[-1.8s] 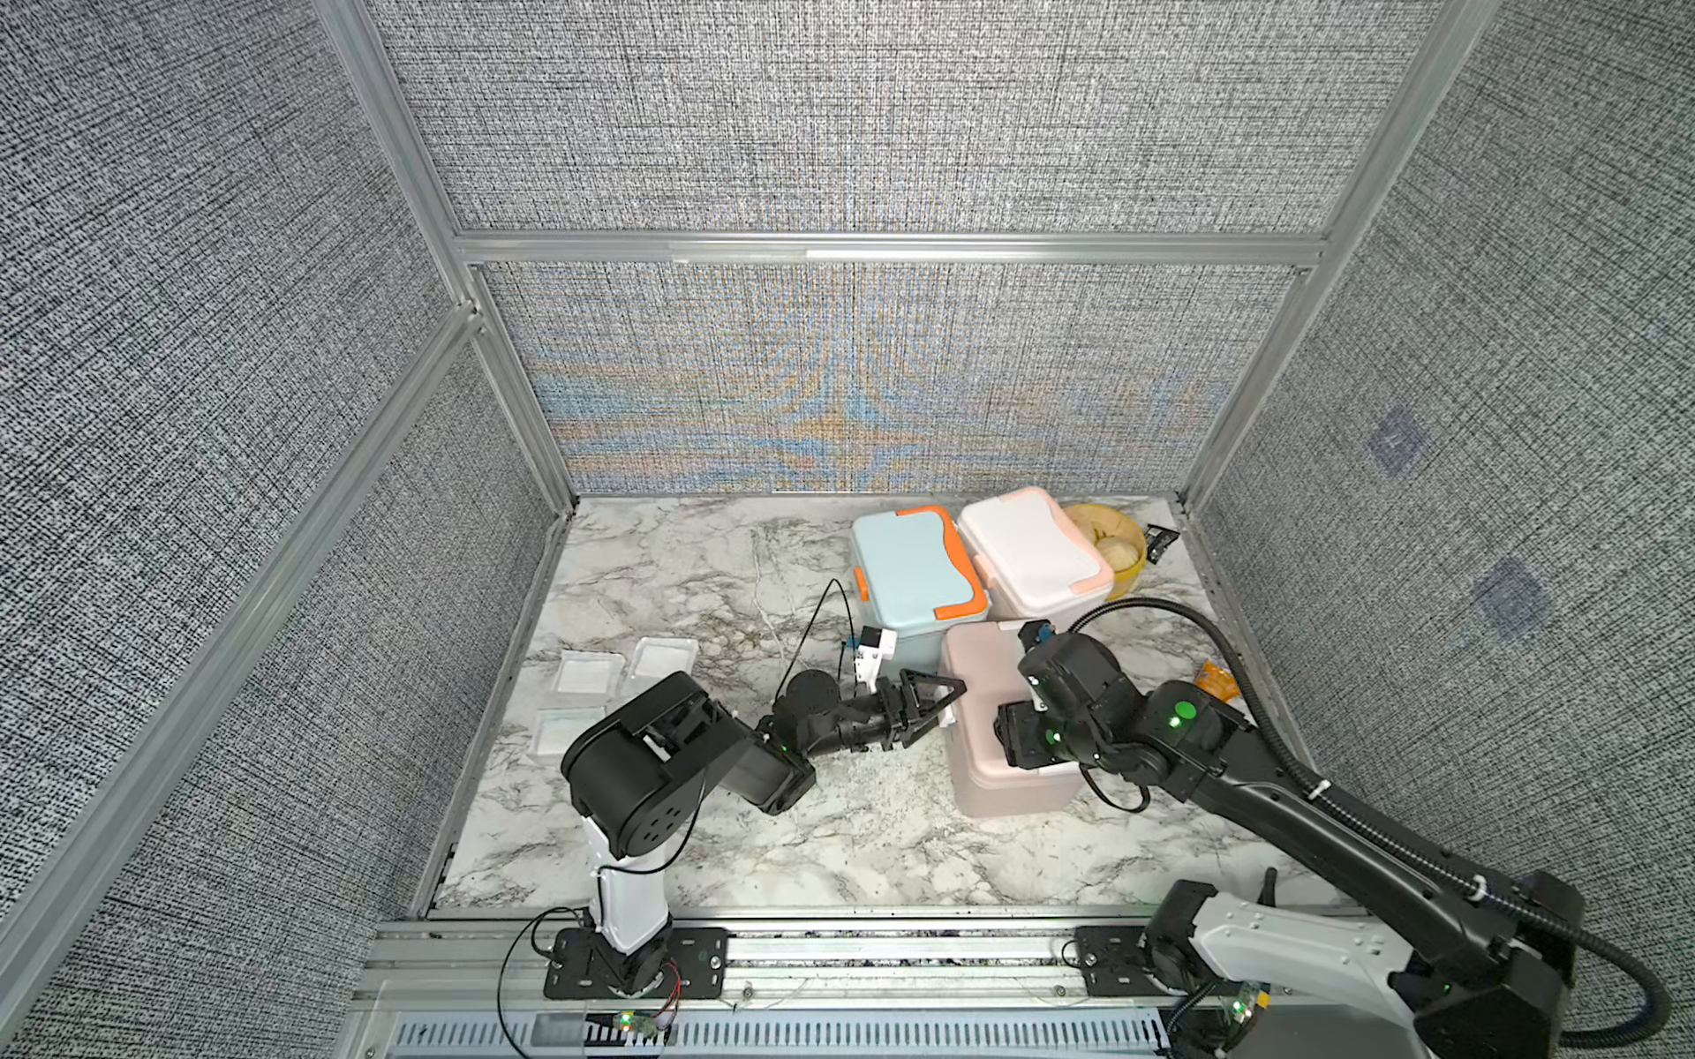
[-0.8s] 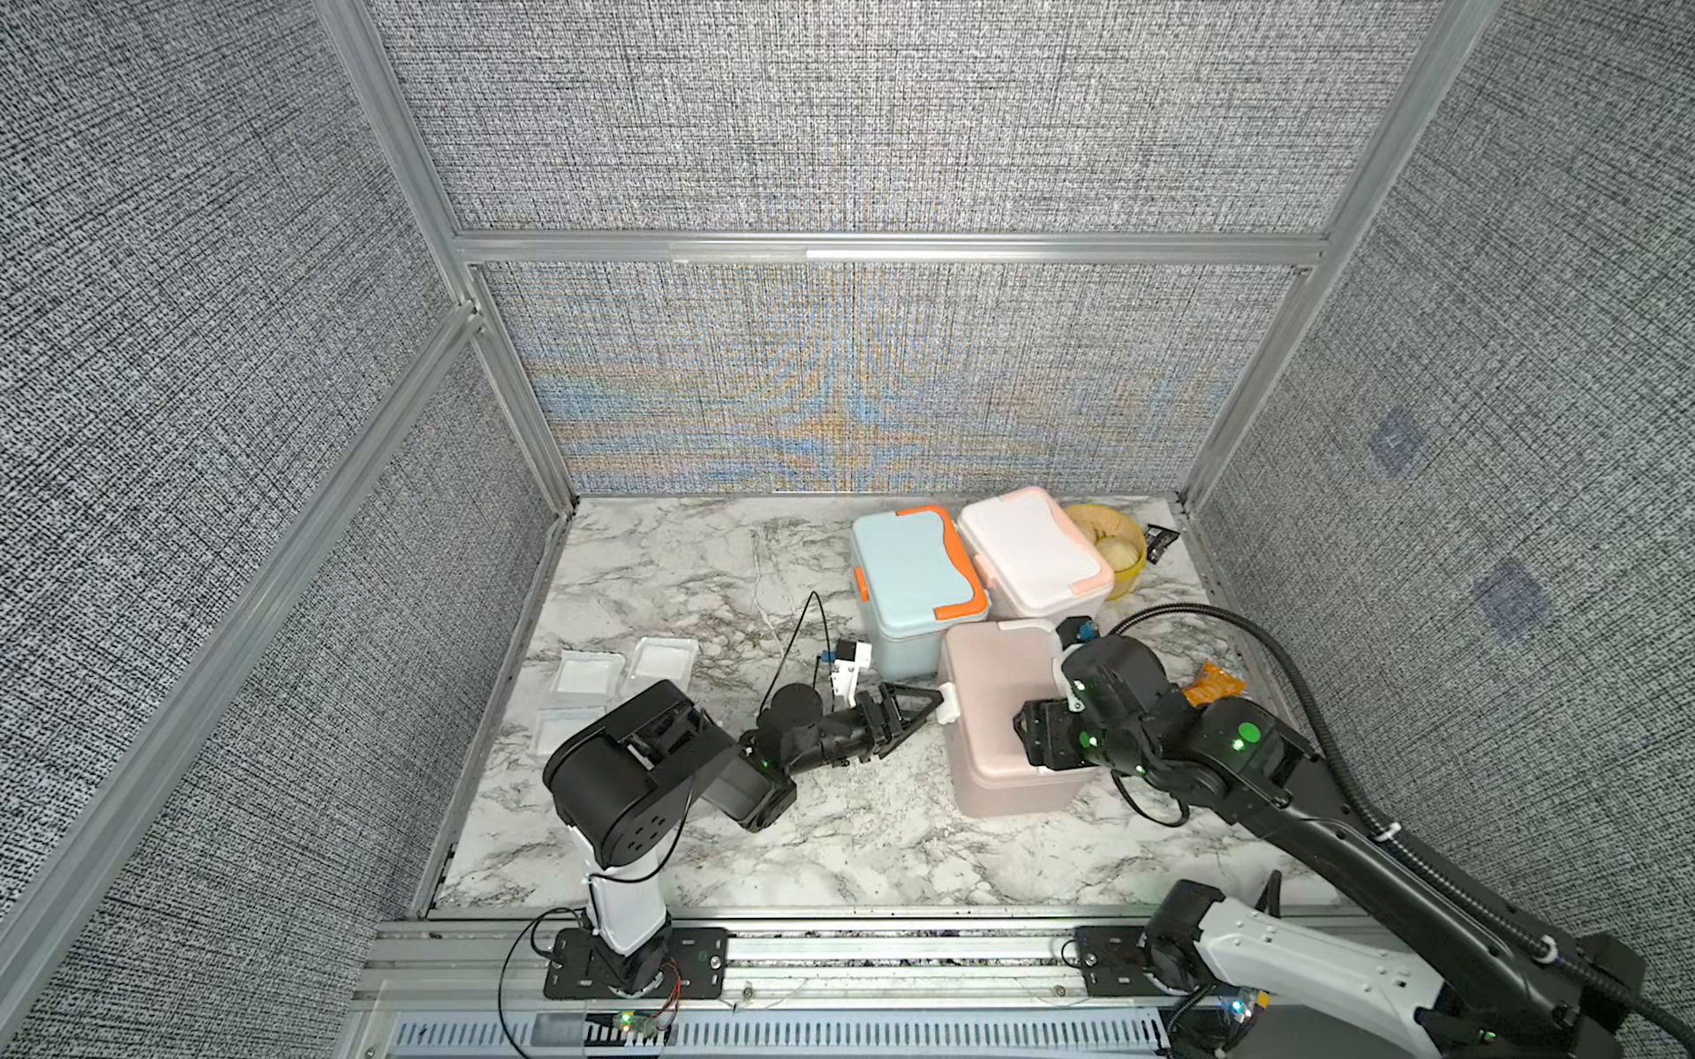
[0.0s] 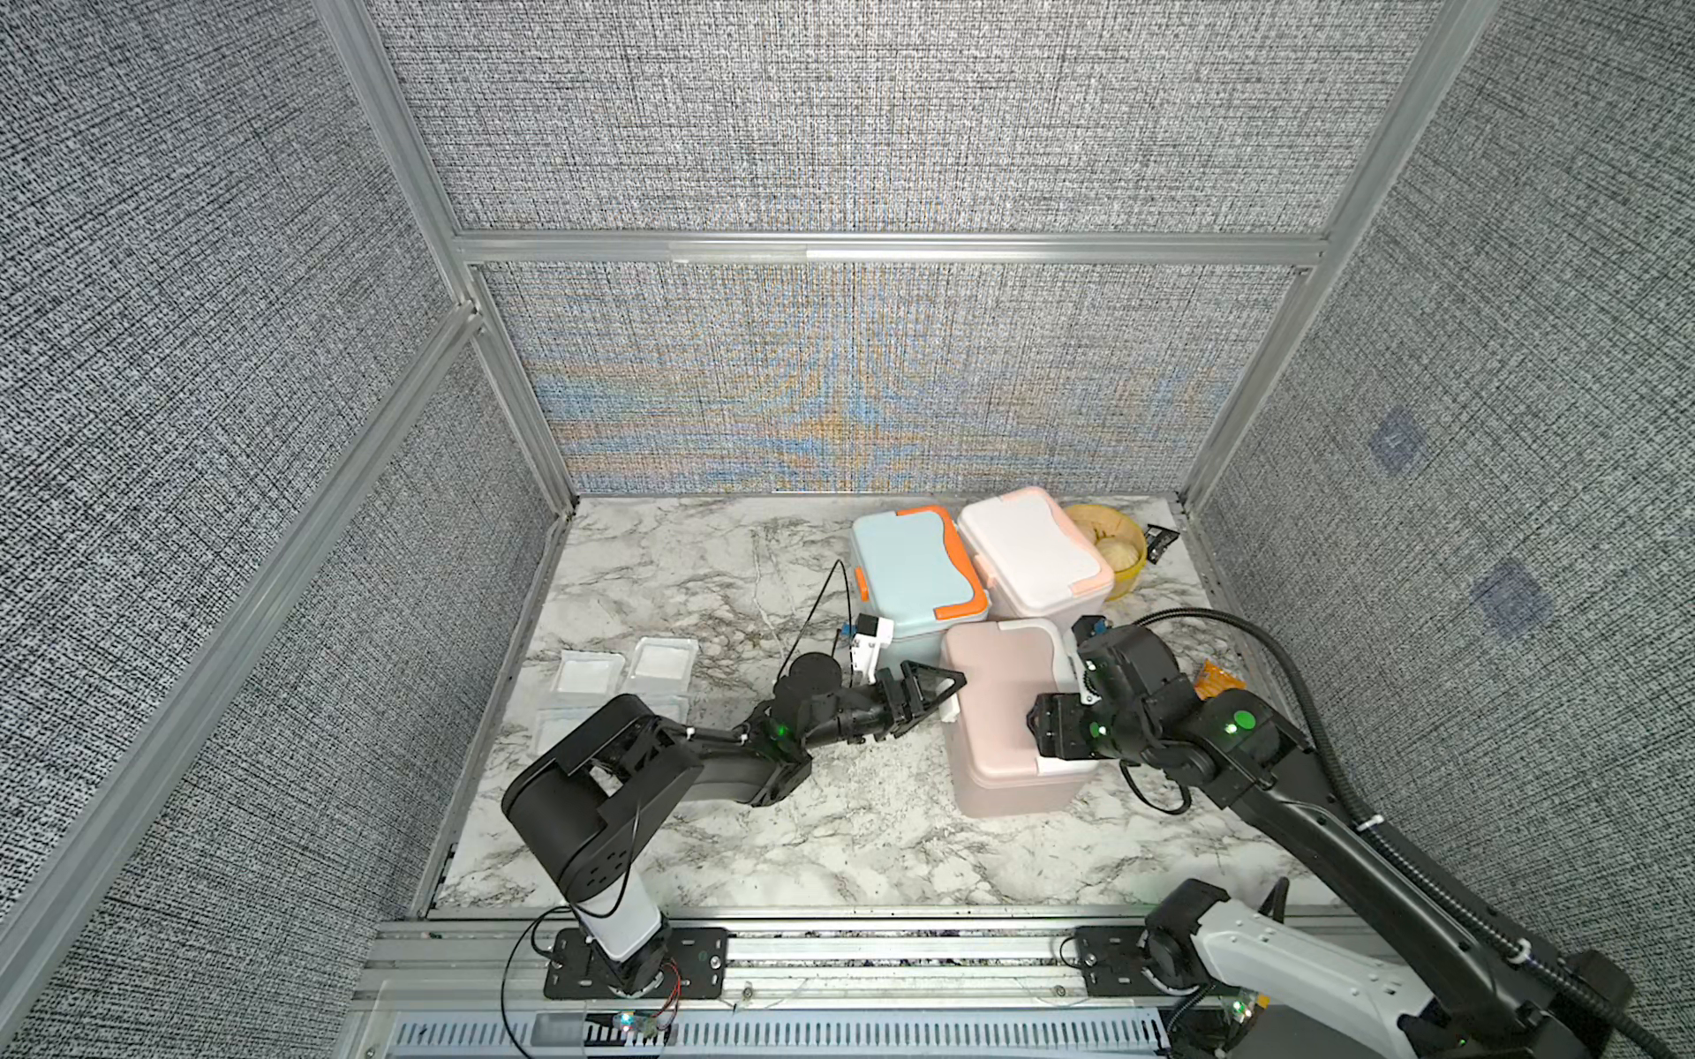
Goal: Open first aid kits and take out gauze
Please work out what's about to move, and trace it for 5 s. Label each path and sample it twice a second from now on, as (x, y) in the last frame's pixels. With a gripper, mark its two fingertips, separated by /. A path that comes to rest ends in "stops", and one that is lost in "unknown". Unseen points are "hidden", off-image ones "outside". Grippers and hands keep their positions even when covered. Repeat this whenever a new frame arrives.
pink first aid kit with hinged lid: (1017, 720) (1017, 720) (1017, 720) (1017, 720) (1017, 720) (1014, 720) (1000, 721) (987, 723) stops
robot's left gripper: (944, 698)/(964, 681) (931, 690)/(962, 676) (918, 688)/(986, 688) (894, 687)/(964, 689) (856, 702)/(925, 701) (876, 695)/(940, 693) (918, 688)/(972, 686) (924, 694)/(974, 686) stops
robot's right gripper: (1029, 719)/(1083, 718) (1033, 714)/(1090, 714) (1052, 695)/(1124, 708) (1049, 697)/(1117, 715) (1044, 697)/(1111, 716) (1037, 688)/(1101, 703) (1013, 702)/(1054, 708) (1009, 698)/(1044, 704) stops

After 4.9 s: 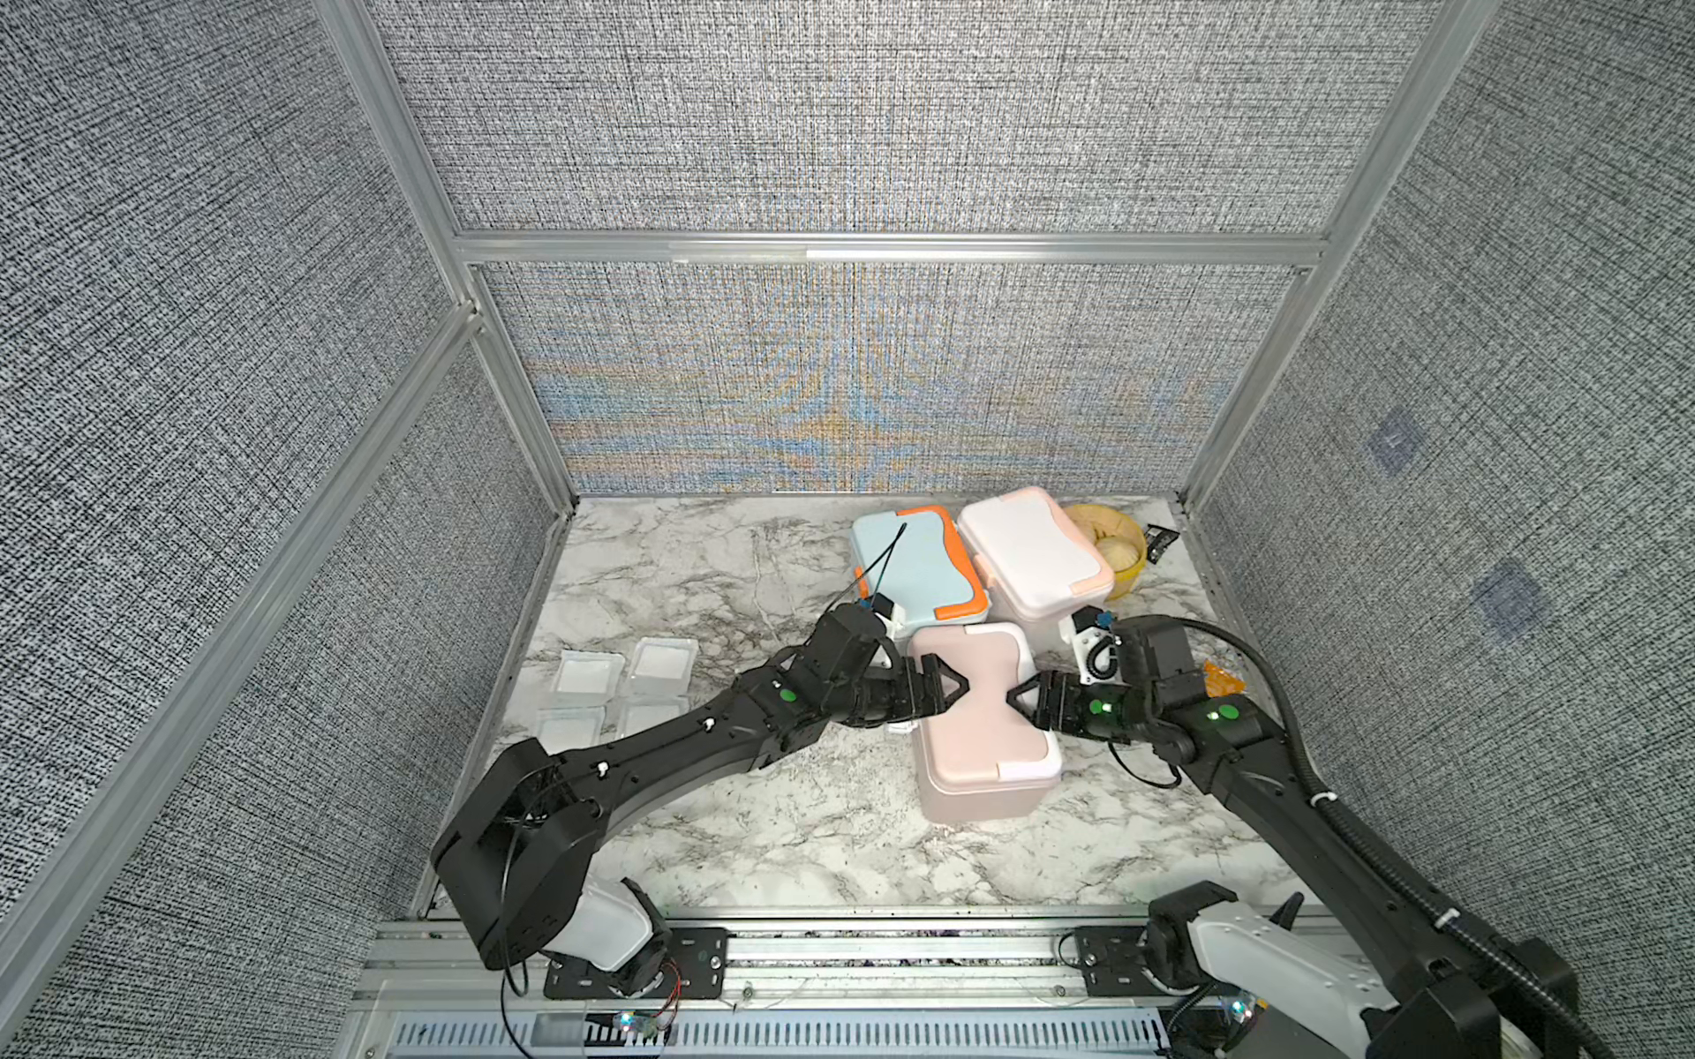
pink first aid kit with hinged lid: (983, 723) (991, 719) (1000, 716) (1012, 713) (1025, 711) (1045, 710) (1061, 714) stops
robot's left gripper: (920, 700)/(969, 688) (931, 698)/(973, 679) (968, 665)/(1009, 645) (1061, 625)/(1109, 608) (1108, 615)/(1166, 604) (1030, 652)/(1093, 648) (983, 649)/(1045, 651) (976, 653)/(1022, 657) (976, 654)/(1012, 656) (984, 660)/(1002, 662) (990, 660)/(993, 660)
robot's right gripper: (1006, 698)/(1039, 705) (1007, 702)/(1055, 712) (1042, 691)/(1099, 704) (1101, 677)/(1160, 689) (1110, 690)/(1170, 701) (1168, 699)/(1253, 740) (1206, 691)/(1293, 733) (1083, 704)/(1148, 714) (1067, 720)/(1125, 730) stops

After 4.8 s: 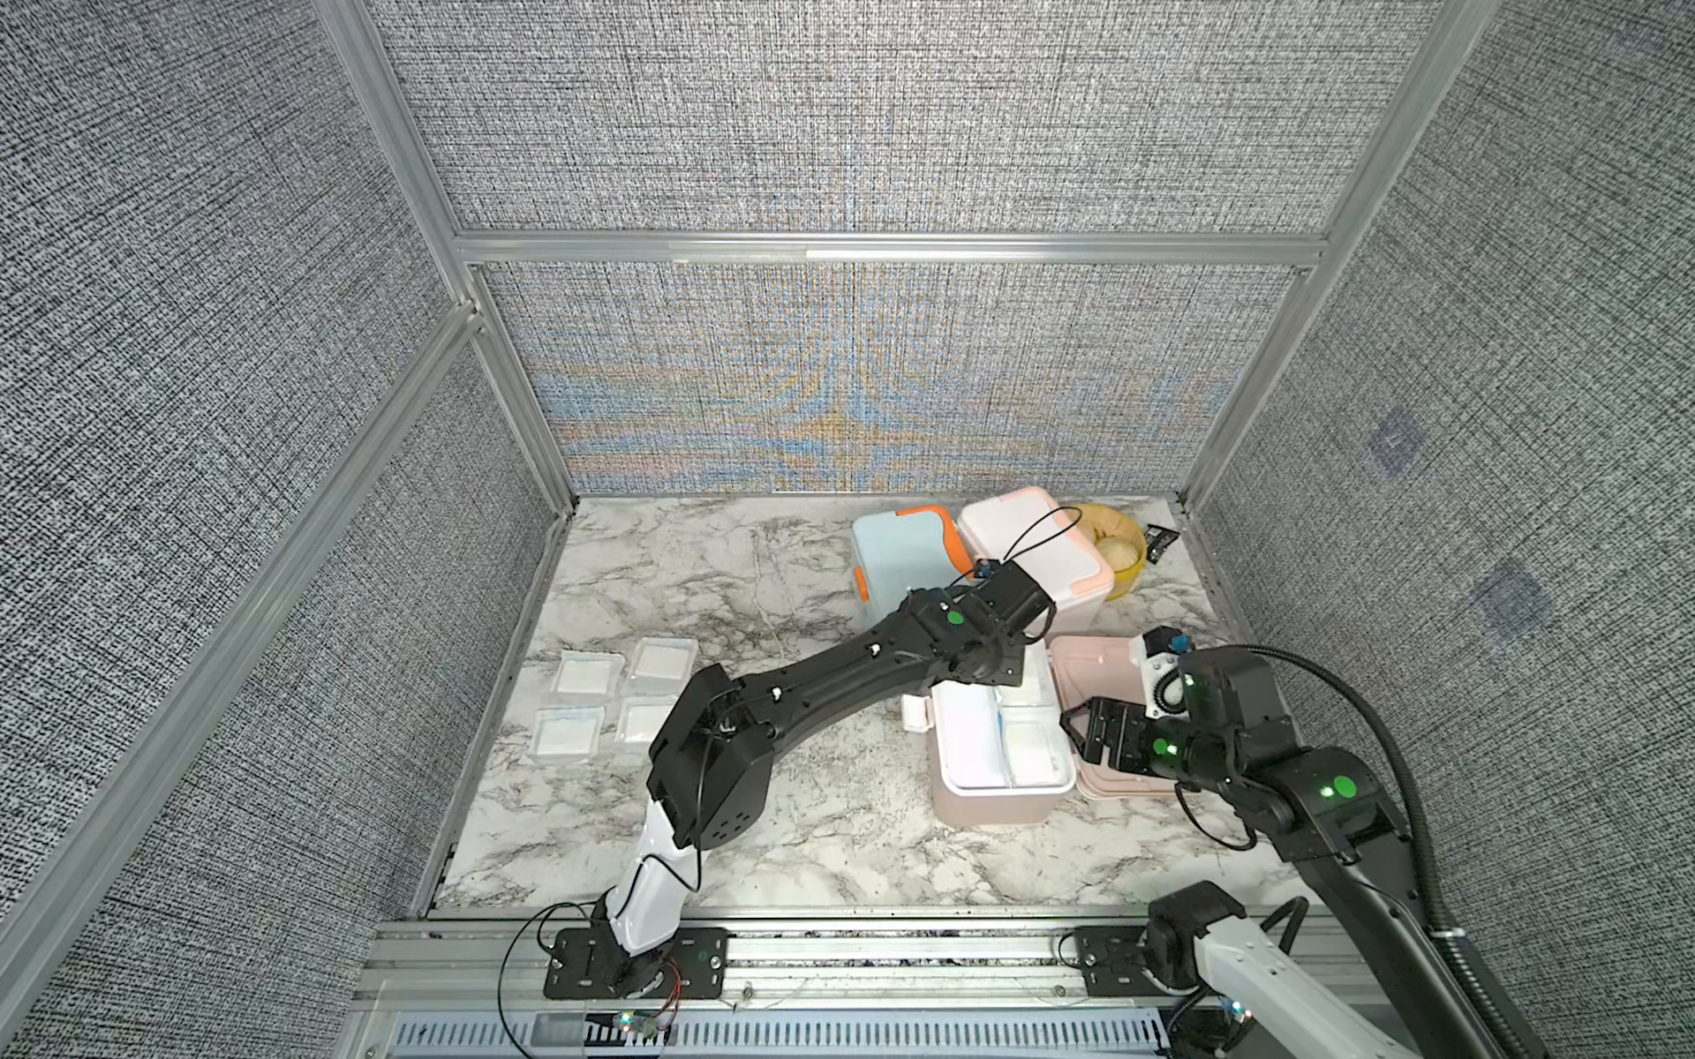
robot's left gripper: (992, 660)/(994, 661) (987, 657)/(990, 657) (978, 657)/(1007, 661) (989, 664)/(992, 665) (984, 642)/(987, 642) (893, 622)/(896, 622) (733, 643)/(735, 641) (723, 674)/(724, 671) (717, 681)/(717, 678) (725, 690)/(725, 663) (734, 657)/(754, 593)
robot's right gripper: (1062, 718)/(1118, 728) (1061, 719)/(1117, 729) (1060, 720)/(1117, 730) (1059, 720)/(1116, 730) (1060, 718)/(1117, 728) (1019, 724)/(1071, 720) (939, 748)/(989, 717) (924, 746)/(978, 715) (923, 747)/(976, 715) (927, 747)/(981, 713) (971, 718)/(1034, 693)

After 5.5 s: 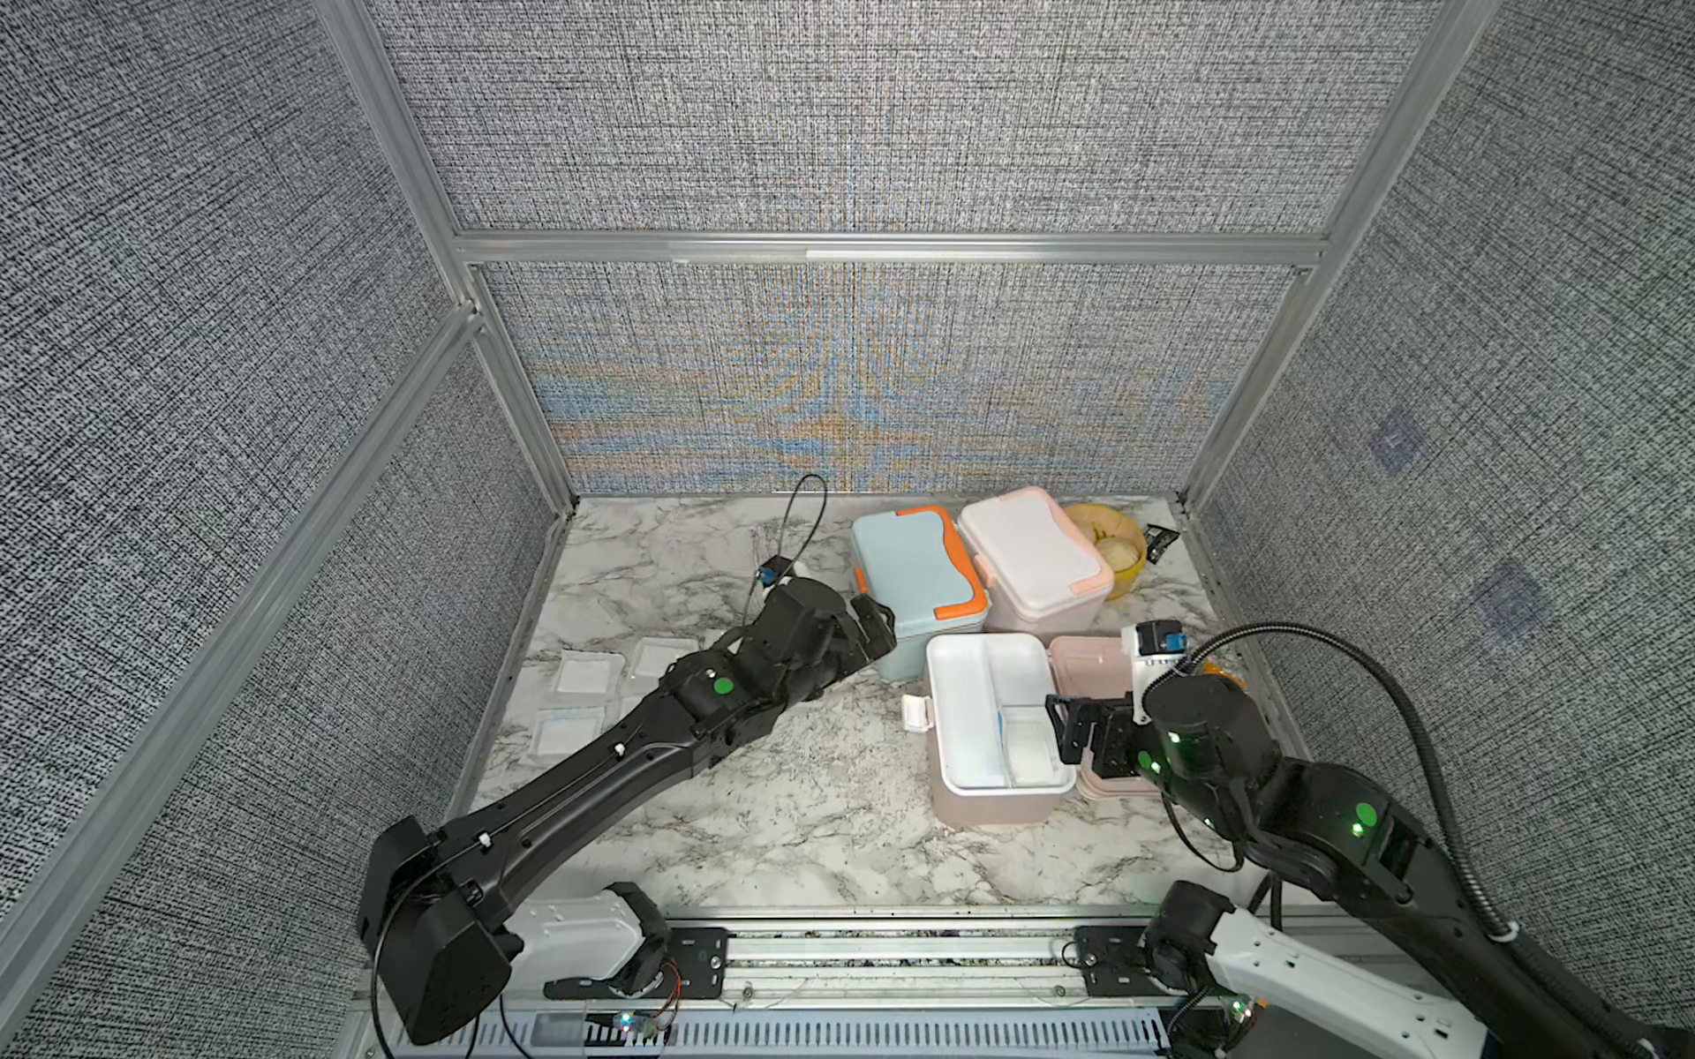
robot's left gripper: (831, 650)/(890, 615) (953, 693)/(1018, 698) (992, 724)/(1035, 734) (997, 734)/(1020, 739) (997, 729)/(1000, 729) (930, 690)/(934, 690) (791, 678)/(794, 676) (715, 723)/(717, 719) (720, 739)/(720, 735) (711, 742)/(714, 729) (712, 737)/(726, 666)
robot's right gripper: (1048, 699)/(1123, 696) (1077, 705)/(1151, 722) (1085, 717)/(1154, 742) (1082, 720)/(1148, 746) (1078, 717)/(1144, 743) (1047, 714)/(1101, 724) (956, 741)/(1000, 724) (914, 755)/(964, 728) (913, 754)/(964, 728) (914, 753)/(965, 727) (925, 747)/(978, 720)

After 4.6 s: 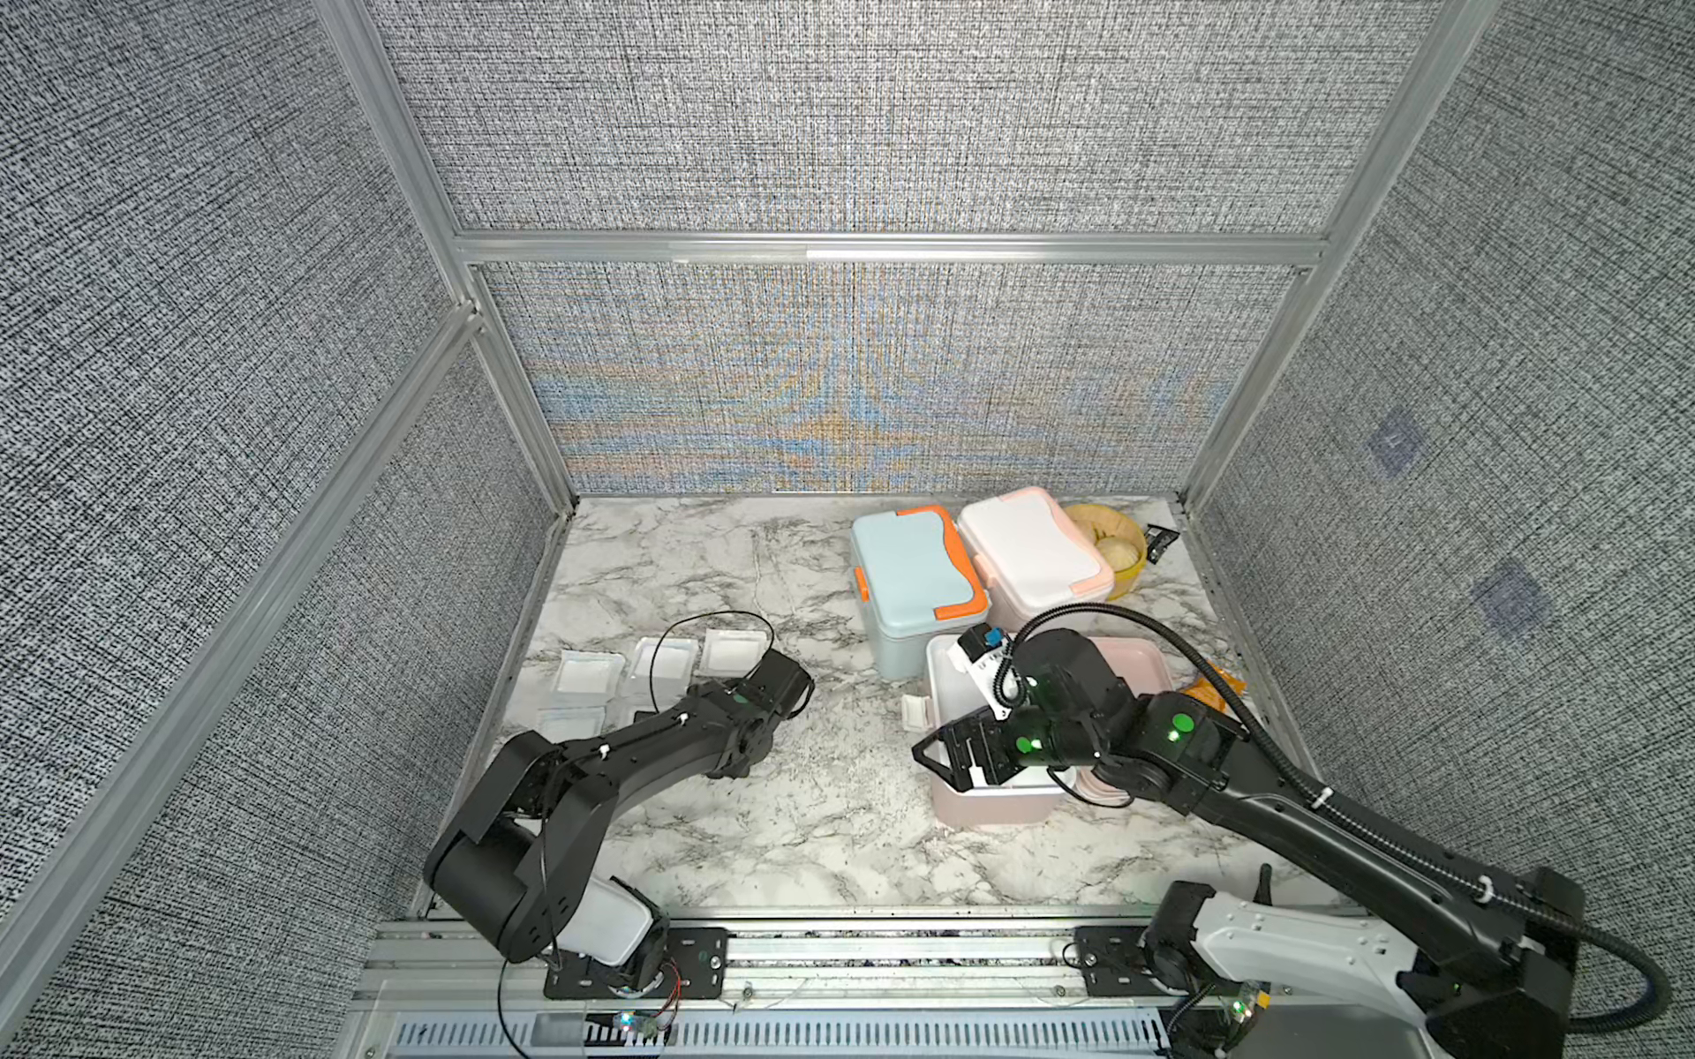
white divided tray: (999, 715) (999, 715) (999, 715) (999, 715) (999, 715) (999, 715) (999, 715) (977, 723) (975, 723) (1050, 711) (1134, 701)
robot's left gripper: (713, 743)/(717, 719) (713, 722)/(733, 652) (767, 658)/(821, 622) (864, 665)/(920, 671) (882, 696)/(927, 712) (884, 701)/(928, 718) (894, 702)/(935, 722) (897, 709)/(937, 728) (885, 705)/(925, 726) (857, 677)/(901, 715) (817, 667)/(864, 723)
robot's right gripper: (915, 752)/(966, 725) (936, 735)/(989, 708) (1030, 722)/(1092, 704) (1045, 734)/(1114, 721) (978, 706)/(1041, 693) (972, 681)/(1005, 678) (978, 690)/(988, 690) (964, 695)/(965, 695) (965, 683)/(967, 683) (986, 654)/(987, 654) (1134, 663)/(1135, 662)

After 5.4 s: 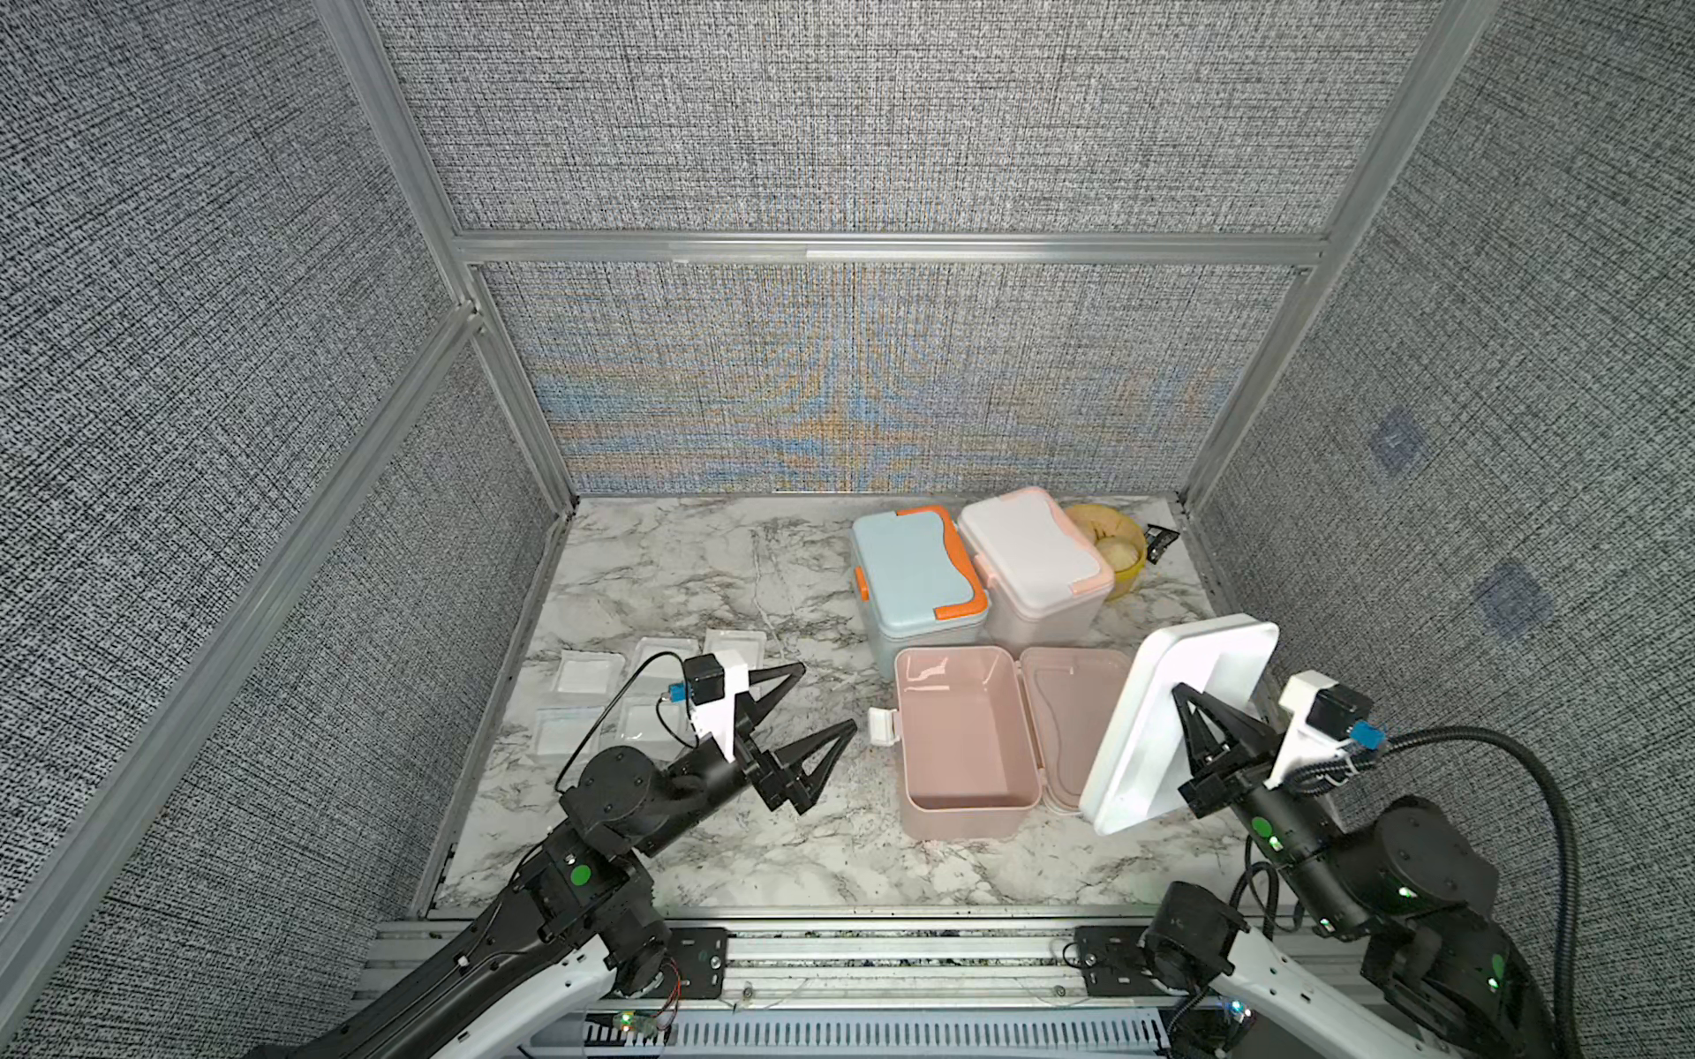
white divided tray: (1173, 723) (1091, 683) (983, 691) (978, 704) (974, 717) (970, 726) stops
robot's left gripper: (807, 668)/(855, 722) (843, 635)/(896, 683) (833, 671)/(885, 714) (824, 674)/(878, 710) (820, 677)/(875, 709) (828, 678)/(881, 708) (829, 677)/(882, 707) (831, 676)/(884, 705) (836, 675)/(889, 703) (879, 666)/(932, 695) (953, 685)/(1012, 714)
robot's right gripper: (1177, 686)/(1178, 686) (1085, 640)/(1086, 640) (973, 649)/(974, 649) (924, 669)/(926, 669) (948, 686)/(949, 686) (963, 696)/(964, 696) (956, 702)/(957, 702) (955, 693)/(957, 693) (942, 697)/(970, 697) (994, 685)/(1068, 692) (1105, 701)/(1170, 737)

